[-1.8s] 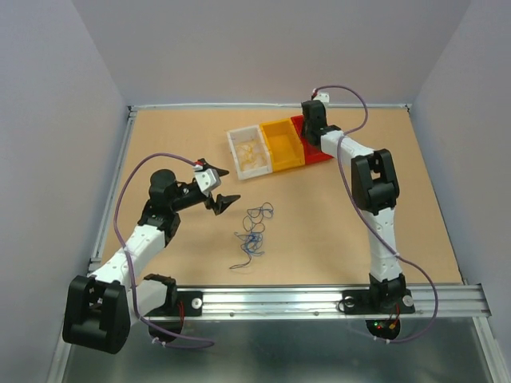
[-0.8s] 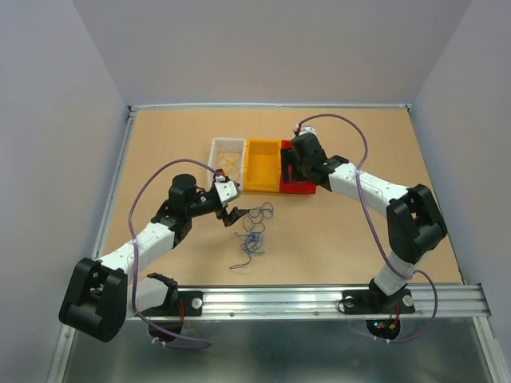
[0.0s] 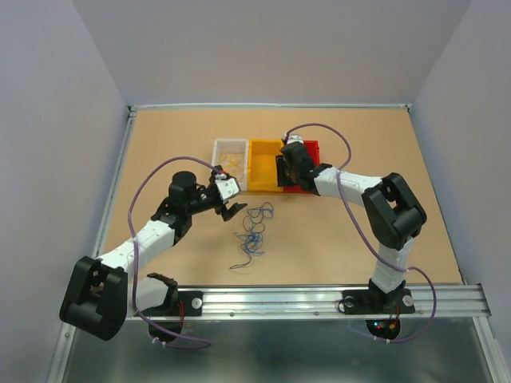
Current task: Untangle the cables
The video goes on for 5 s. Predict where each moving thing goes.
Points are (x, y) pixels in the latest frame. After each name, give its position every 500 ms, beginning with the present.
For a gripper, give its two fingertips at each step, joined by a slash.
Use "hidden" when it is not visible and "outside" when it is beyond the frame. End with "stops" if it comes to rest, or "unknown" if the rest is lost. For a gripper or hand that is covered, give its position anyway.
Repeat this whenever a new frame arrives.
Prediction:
white bin: (230, 164) (234, 175) (238, 181) (242, 189) (232, 182) (233, 175) stops
yellow bin: (266, 165) (271, 171) (275, 174) (279, 182) (267, 170) (266, 161) stops
red bin: (302, 166) (305, 167) (308, 166) (313, 174) (299, 158) (295, 148) stops
yellow cable: (232, 164) (234, 174) hidden hidden hidden hidden hidden (232, 173) stops
blue cable: (252, 235) (252, 235) (252, 235) (253, 239) (252, 240) (252, 236) (252, 235) (252, 235) (253, 235) (267, 227) (290, 216)
dark purple cable: (252, 233) (252, 233) (252, 233) (252, 238) (250, 239) (250, 233) (250, 231) (250, 232) (252, 233) (266, 230) (288, 220)
purple cable: hidden (307, 174) (310, 173) (315, 182) (300, 163) (297, 153) stops
robot's left gripper: (237, 180)/(247, 204) (250, 192)/(257, 216) (252, 195)/(259, 214) (263, 210)/(264, 213) (253, 203)/(255, 207) (255, 186)/(258, 191) (253, 160)/(263, 179) (252, 204)/(254, 228) (253, 234)/(252, 239) (270, 213)/(270, 213) (279, 208)/(279, 208)
robot's right gripper: (280, 178)/(288, 177) (282, 168)/(304, 167) (290, 160)/(312, 159) (292, 162)/(314, 160) (293, 162)/(315, 160) (292, 162)/(314, 160) (290, 163)/(311, 161) (290, 164)/(311, 162) (289, 165)/(310, 162) (291, 169)/(311, 165) (287, 178)/(300, 165)

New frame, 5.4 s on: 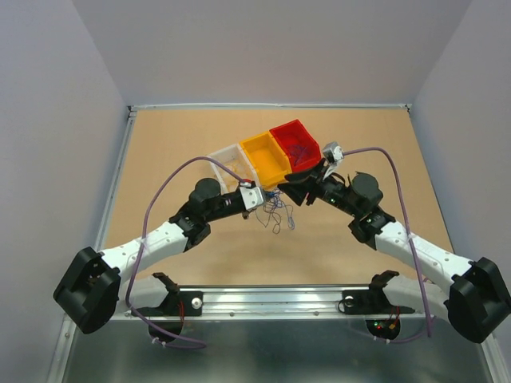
blue cable: (277, 207) (275, 202) (283, 203) (290, 204) (319, 195) (361, 180) (400, 183) (404, 190) (407, 197) (357, 162) (307, 127)
dark purple cable: (274, 211) (270, 207) (277, 207) (283, 207) (292, 196) (303, 177) (290, 165) (224, 174) (158, 182) (162, 187) (166, 193)
robot's left gripper: (274, 194)/(274, 194) (269, 190)/(269, 190) (273, 187)/(276, 201) (272, 181)/(276, 205) (273, 195)/(273, 195) (232, 158)/(232, 158) (180, 140)/(180, 140) (156, 140)/(156, 140) (129, 141)/(129, 141) (143, 141)/(143, 141) (144, 140)/(144, 140)
robot's right gripper: (277, 185)/(283, 177) (272, 191)/(277, 185) (272, 190)/(272, 190) (292, 177)/(292, 177) (316, 166)/(316, 166) (373, 162)/(373, 162) (408, 171)/(408, 171) (417, 177)/(417, 177) (426, 183)/(426, 183) (359, 153)/(359, 153) (305, 114)/(305, 114)

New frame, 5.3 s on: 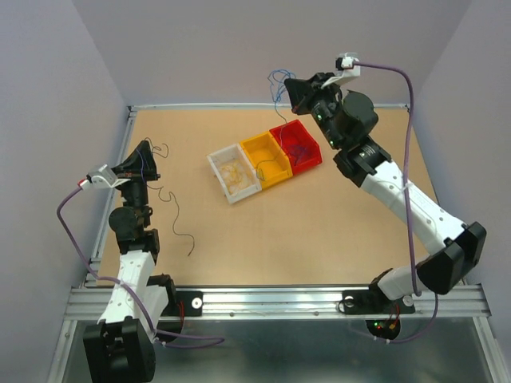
blue cable: (277, 106) (266, 109) (262, 133) (259, 166) (259, 169) (259, 169) (259, 169) (259, 169) (260, 167) (267, 167) (276, 169)
robot's left gripper: (144, 140)/(144, 140) (145, 140)/(145, 140) (146, 140)/(146, 140) (149, 140)/(149, 140) (150, 140)/(151, 140) (154, 140)/(154, 140) stops
robot's right gripper: (286, 79)/(286, 79) (272, 60)/(272, 60) (274, 107)/(274, 107) (264, 168)/(277, 166) (254, 151)/(268, 147) (254, 156)/(264, 152) (252, 171)/(259, 167) (255, 167)/(255, 167) (261, 162)/(261, 162) (288, 151)/(288, 151) (291, 145)/(291, 145)

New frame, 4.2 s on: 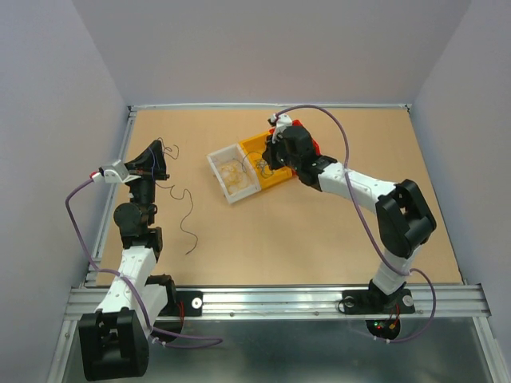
blue cable: (260, 166) (271, 168) (276, 169) (276, 169) (276, 169) (276, 169) (276, 168) (277, 164) (273, 165) (266, 166) (261, 163)
robot's right gripper: (264, 154)/(264, 154) (296, 140)/(296, 140) (287, 148)/(293, 148) (301, 160)/(321, 166) (313, 167)/(332, 175) (310, 167)/(326, 173) (312, 168)/(321, 171) (318, 168)/(318, 168) (305, 156)/(305, 156) (285, 158)/(285, 158) (265, 163)/(265, 163)

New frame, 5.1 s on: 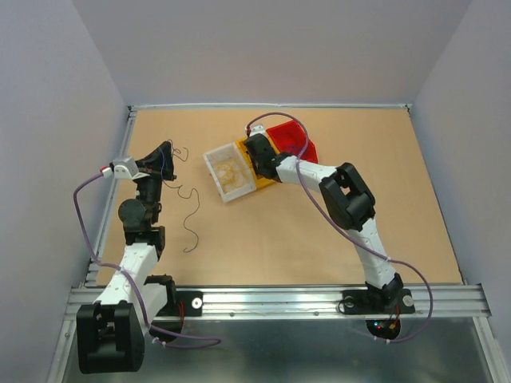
dark purple cable: (183, 195) (191, 196) (200, 198) (206, 198) (212, 197) (233, 192) (258, 187) (267, 188) (254, 193) (250, 190) (248, 183)
robot's left gripper: (167, 141)/(167, 141) (177, 143)/(178, 143) (192, 147)/(192, 147) (202, 151)/(202, 151) (208, 149)/(208, 149) (246, 156)/(246, 156) (268, 186)/(268, 186) (269, 198)/(269, 198) (243, 170)/(243, 170) (239, 163)/(239, 163) (245, 172)/(245, 172)
robot's right gripper: (263, 164)/(263, 164) (257, 157)/(272, 151) (244, 177)/(260, 163) (214, 221)/(221, 198) (204, 222)/(204, 222) (234, 197)/(234, 197) (295, 147)/(295, 147) (269, 146)/(269, 146) (241, 191)/(241, 191) (241, 192)/(241, 192) (249, 176)/(249, 176)

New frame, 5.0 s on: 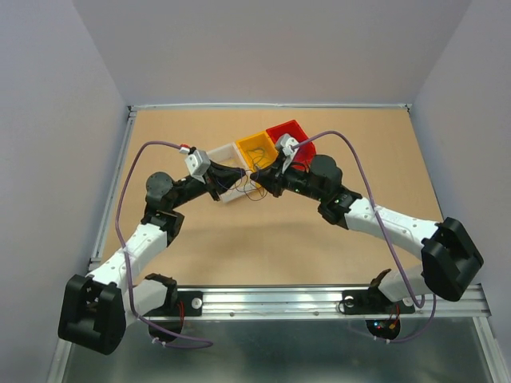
dark purple cable: (248, 184) (247, 183) (247, 183) (249, 179) (271, 161) (300, 150) (318, 130) (313, 116) (323, 78) (323, 89) (310, 120)
robot's left gripper: (244, 171)/(245, 171) (250, 175)/(250, 175) (252, 181)/(252, 181) (252, 182)/(253, 184) (242, 157)/(254, 178) (222, 145)/(243, 159) (221, 144)/(242, 158) stops
robot's right gripper: (249, 176)/(249, 176) (248, 182)/(251, 176) (245, 187)/(251, 173) (249, 178)/(249, 178) (282, 148)/(282, 148) (321, 137)/(321, 137) (329, 116)/(329, 116) (323, 100)/(323, 100) (340, 59)/(340, 59) (337, 62)/(337, 62) (323, 105)/(323, 105)

